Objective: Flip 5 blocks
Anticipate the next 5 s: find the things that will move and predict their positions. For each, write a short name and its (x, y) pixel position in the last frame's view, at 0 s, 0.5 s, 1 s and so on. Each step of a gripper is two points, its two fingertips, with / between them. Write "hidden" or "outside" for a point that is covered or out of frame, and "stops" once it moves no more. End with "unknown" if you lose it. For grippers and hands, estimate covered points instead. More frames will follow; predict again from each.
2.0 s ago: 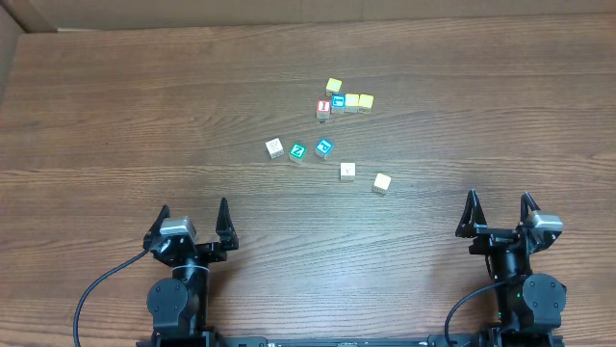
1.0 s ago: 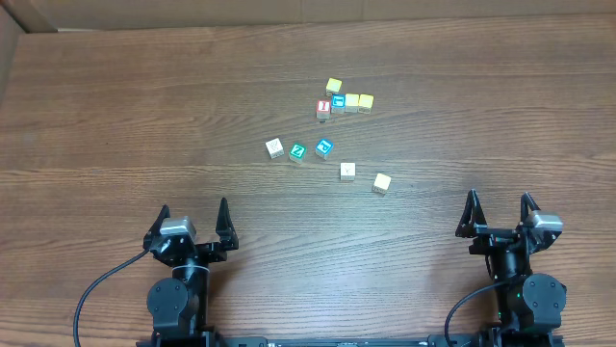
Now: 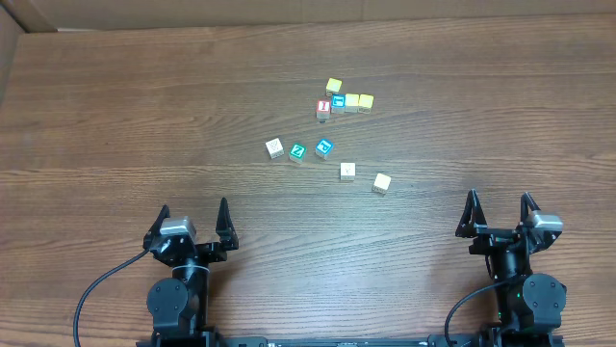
robot's left gripper: (167, 209)/(217, 203) (167, 209)/(217, 203) (167, 209)/(217, 203) (167, 209)/(217, 203) (167, 209)/(217, 203) (167, 209)/(217, 203) (167, 209)/(217, 203) (166, 205)/(217, 200) (179, 205)/(229, 207) (160, 182)/(219, 186) (178, 155)/(231, 153)
robot's right gripper: (472, 192)/(522, 195) (472, 192)/(522, 195) (472, 192)/(522, 195) (472, 192)/(522, 195) (472, 192)/(522, 195) (472, 192)/(522, 195) (472, 192)/(522, 195) (472, 191)/(522, 194) (467, 193)/(515, 195) (489, 176)/(544, 180) (477, 141)/(531, 153)

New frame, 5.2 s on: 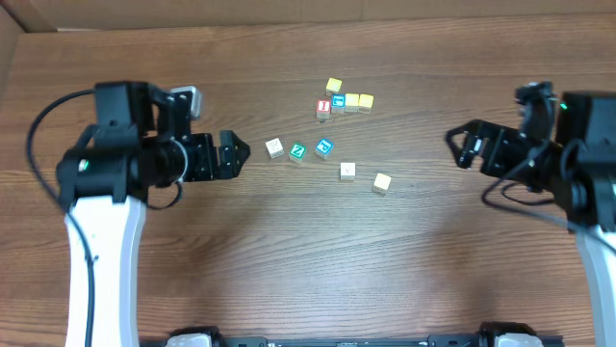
yellow wooden block: (382, 183) (382, 183) (382, 183) (382, 183) (382, 183) (382, 184) (384, 186) hidden (381, 188) (371, 196) (353, 209)
robot's left gripper: (197, 156)/(244, 150) (227, 160)/(244, 155) (224, 157)/(224, 157) (206, 165)/(243, 154) stops
robot's right gripper: (444, 135)/(487, 145) (392, 154)/(423, 164) (363, 161)/(407, 174) (368, 161)/(399, 173) (369, 168)/(397, 181) (373, 172)/(396, 183) (380, 179)/(396, 187) (374, 188)/(390, 195) (373, 185)/(392, 192) (379, 185)/(391, 189) (360, 198)/(373, 201)

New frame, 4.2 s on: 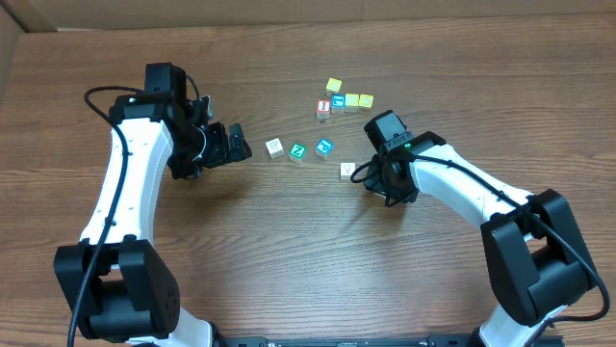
yellow wooden block: (381, 188) (364, 201) (346, 214) hidden hidden hidden hidden hidden hidden (338, 213) (338, 213)
robot's right gripper: (376, 184)/(392, 190) (381, 189)/(394, 193) (345, 212)/(358, 213) (327, 209)/(340, 210) (326, 200)/(339, 201) (330, 205)/(343, 207) (331, 208)/(345, 210) (331, 209)/(346, 210) (331, 209)/(346, 209) (328, 205)/(352, 205) (341, 147)/(368, 151)

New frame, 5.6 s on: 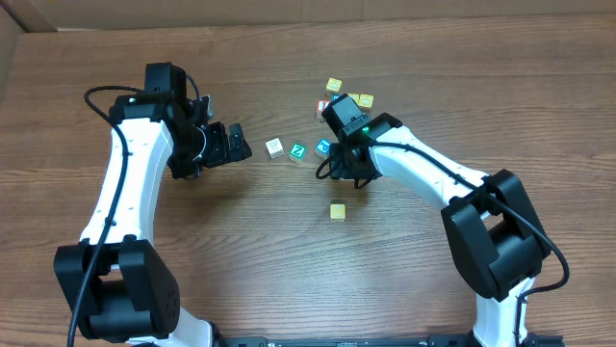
white wooden block: (347, 172) (347, 172) hidden hidden (361, 193) (363, 203) (361, 206) stops
robot's right gripper: (338, 168)/(358, 169) (339, 168)/(356, 168) (341, 170)/(356, 170) (348, 179)/(362, 179) (357, 189)/(370, 189) (357, 201)/(371, 201) (353, 204)/(371, 205) (352, 199)/(373, 200) (373, 196)/(373, 196) (368, 203)/(368, 203) (366, 207)/(367, 207)

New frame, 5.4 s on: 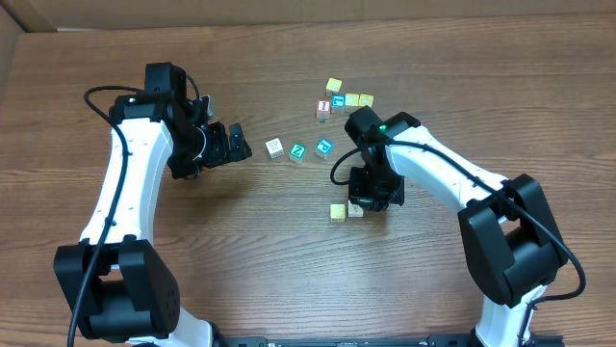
robot's right gripper: (365, 208)/(366, 209) (371, 206)/(371, 206) (365, 212)/(365, 212) (367, 199)/(367, 199) (359, 194)/(359, 194) (359, 196)/(359, 196) (356, 198)/(356, 198) (354, 199)/(354, 199) (369, 191)/(369, 191) (367, 202)/(367, 202) (361, 206)/(361, 206)

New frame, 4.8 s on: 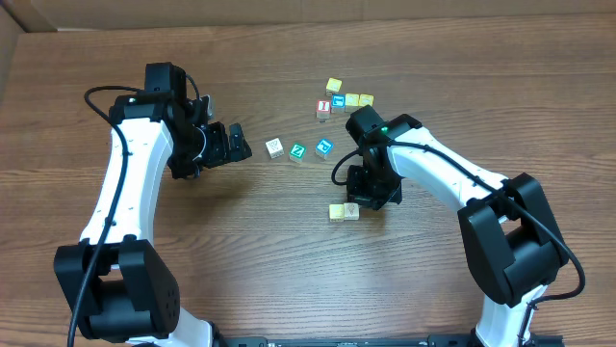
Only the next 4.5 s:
robot's right gripper: (361, 206)/(361, 206) (362, 210)/(362, 210) (362, 212)/(362, 212) (361, 213)/(361, 213) (357, 216)/(357, 216) (364, 182)/(372, 184) (321, 119)/(342, 112) (314, 149)/(332, 140) stops

